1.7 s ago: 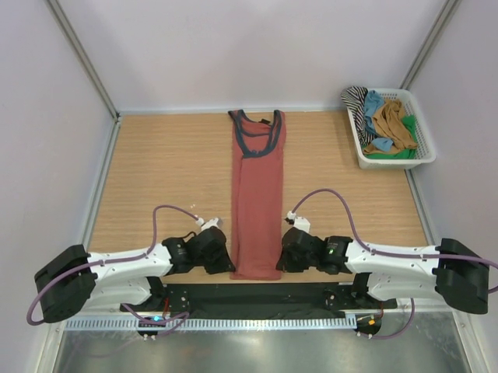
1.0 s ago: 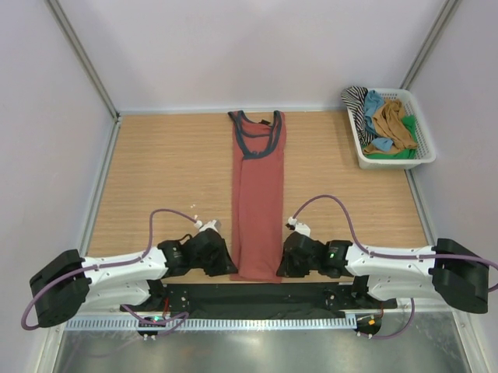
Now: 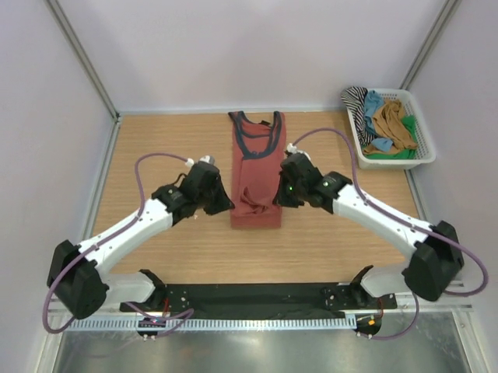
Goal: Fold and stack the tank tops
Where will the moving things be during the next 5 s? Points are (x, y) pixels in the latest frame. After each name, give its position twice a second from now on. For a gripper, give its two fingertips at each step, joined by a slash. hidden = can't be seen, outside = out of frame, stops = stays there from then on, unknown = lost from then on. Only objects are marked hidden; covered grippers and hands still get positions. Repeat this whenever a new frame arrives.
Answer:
red tank top with dark trim: (258, 171) (259, 167) (259, 163) (260, 161) (260, 160) (260, 161) (261, 167) (261, 187) (261, 188) (262, 188) (263, 183)
robot's left gripper: (233, 205)/(233, 205) (237, 175)/(238, 175) (239, 163)/(239, 163) (230, 170)/(245, 162) (225, 188)/(242, 180) (235, 199)/(246, 194) (244, 206)/(244, 206) (234, 232)/(240, 230) (236, 240)/(242, 238) (240, 242)/(244, 241) (242, 241)/(244, 240)
robot's right gripper: (276, 202)/(276, 202) (275, 168)/(275, 168) (276, 160)/(276, 160) (276, 162)/(293, 164) (284, 163)/(303, 167) (280, 190)/(291, 193) (282, 208)/(283, 208) (290, 225)/(300, 227) (267, 218)/(267, 218) (244, 206)/(244, 206) (245, 164)/(247, 165)

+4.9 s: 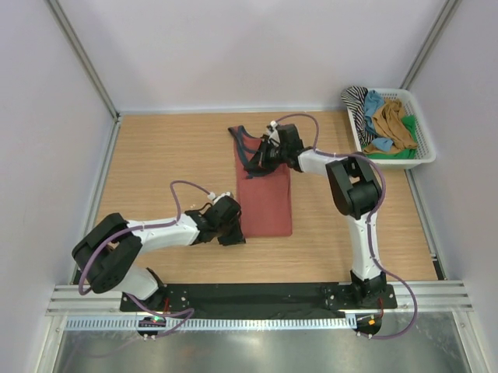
red tank top with dark trim: (263, 183) (263, 183) (263, 183) (263, 183) (263, 184) (264, 190) (266, 210) (265, 206) (265, 200) (265, 199) (267, 189)
robot's left gripper: (242, 241)/(244, 240) (229, 239)/(239, 236) (227, 237)/(241, 234) (231, 235)/(245, 232) (237, 234)/(247, 232) (243, 240)/(243, 240) (245, 259)/(246, 259) (247, 239)/(247, 239) (239, 215)/(239, 215) (240, 188)/(240, 188) (241, 168)/(241, 167)
robot's right gripper: (244, 169)/(245, 169) (270, 180)/(282, 182) (291, 234)/(305, 235) (286, 233)/(293, 233) (286, 234)/(286, 234) (282, 240)/(282, 240) (294, 258)/(294, 258) (297, 233)/(297, 233) (293, 205)/(294, 205) (293, 180)/(294, 180) (289, 160)/(289, 160)

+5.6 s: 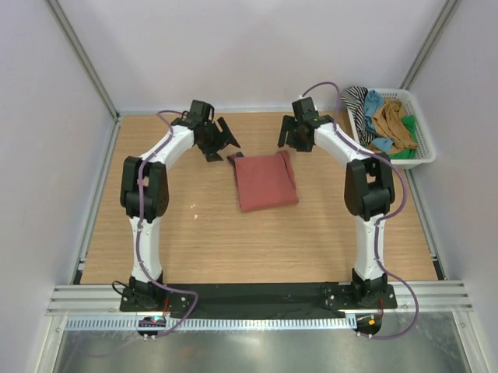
red tank top with dark trim: (265, 181) (265, 181) (265, 181) (255, 179) (261, 190) (285, 205) (360, 210) (366, 211) stops
robot's left gripper: (225, 159)/(240, 146) (231, 176)/(250, 165) (239, 179)/(249, 173) (239, 172)/(240, 171) (229, 179)/(238, 171) (224, 192)/(242, 180) (225, 204)/(244, 194) (213, 209)/(235, 201) (195, 214)/(218, 208) (198, 206)/(222, 205) (205, 209)/(229, 212)
robot's right gripper: (279, 146)/(296, 150) (276, 156)/(299, 159) (278, 169)/(292, 172) (270, 171)/(272, 172) (264, 176)/(265, 176) (304, 201)/(305, 202) (389, 219)/(389, 221) (420, 206)/(420, 234) (373, 177)/(388, 198) (298, 186)/(321, 191) (283, 189)/(307, 189)

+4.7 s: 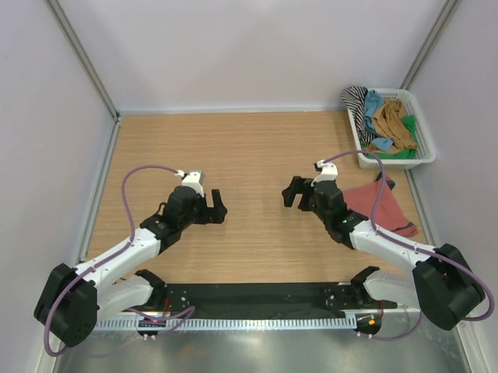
tan tank top: (392, 128) (392, 128) (392, 128) (392, 128) (392, 128) (392, 128) (392, 128) (387, 127) (380, 125) (372, 123) (274, 156)
robot's left gripper: (202, 208)/(226, 209) (205, 208)/(230, 210) (203, 205)/(228, 207) (203, 205)/(228, 207) (203, 198)/(228, 197) (202, 199)/(228, 198) (207, 202)/(232, 202) (209, 202)/(233, 202) (210, 201)/(234, 202) (209, 198)/(233, 198) (197, 197)/(222, 195)
robot's right gripper: (284, 191)/(308, 192) (283, 188)/(306, 188) (284, 186)/(308, 187) (285, 188)/(309, 190) (300, 182)/(326, 188) (359, 122)/(376, 137) (373, 112)/(385, 124) (379, 121)/(379, 122) (374, 116)/(374, 116) (350, 99)/(350, 99) (292, 94)/(293, 94)

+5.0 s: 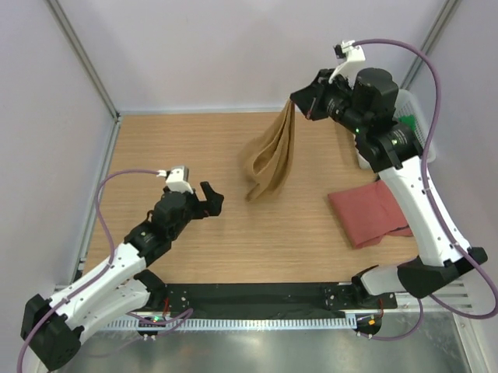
tan tank top: (270, 158) (199, 243) (199, 243) (201, 241) (230, 220) (245, 208) (250, 205) (256, 200) (256, 200) (256, 199) (265, 194)
robot's left gripper: (197, 197)/(222, 195) (185, 203)/(211, 199) (174, 209)/(200, 202) (175, 210)/(202, 204) (177, 210)/(204, 204) (178, 210)/(204, 205) (178, 211)/(204, 206) (178, 211)/(204, 206) (178, 211)/(205, 206) (182, 213)/(209, 210) (206, 211)/(231, 215)
robot's right gripper: (292, 94)/(293, 94) (272, 179)/(281, 178) (242, 233)/(258, 226) (251, 224)/(251, 224) (273, 183)/(288, 183) (246, 235)/(261, 227) (271, 239)/(271, 239) (274, 215)/(285, 213) (253, 237)/(264, 233) (259, 229)/(259, 229) (278, 193)/(278, 193)

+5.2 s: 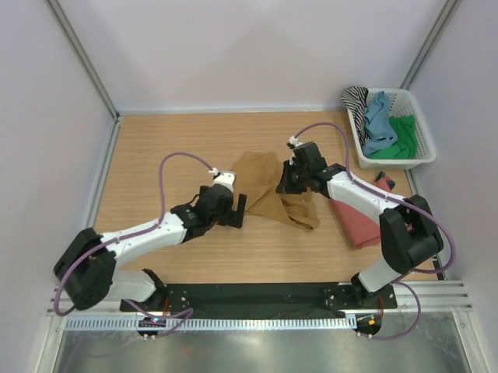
tan tank top: (268, 193) (274, 191) (279, 190) (279, 190) (276, 190) (259, 188) (241, 186) (239, 198) stops
robot's left gripper: (216, 209)/(241, 215) (215, 204)/(241, 206) (202, 225)/(217, 210) (218, 224)/(225, 212) (232, 215)/(232, 215) (200, 156)/(200, 155) (138, 133)/(138, 133) (159, 140)/(159, 140) (168, 159)/(184, 139) (173, 165)/(187, 147) (179, 170)/(191, 156)
robot's right gripper: (279, 190)/(279, 190) (303, 189)/(303, 189) (306, 191)/(306, 191) (306, 190)/(306, 190) (305, 189)/(305, 189) (295, 151)/(295, 151) (286, 143)/(286, 143) (270, 134)/(270, 134) (271, 145)/(286, 148) (301, 159)/(313, 161) (311, 167)/(313, 167)

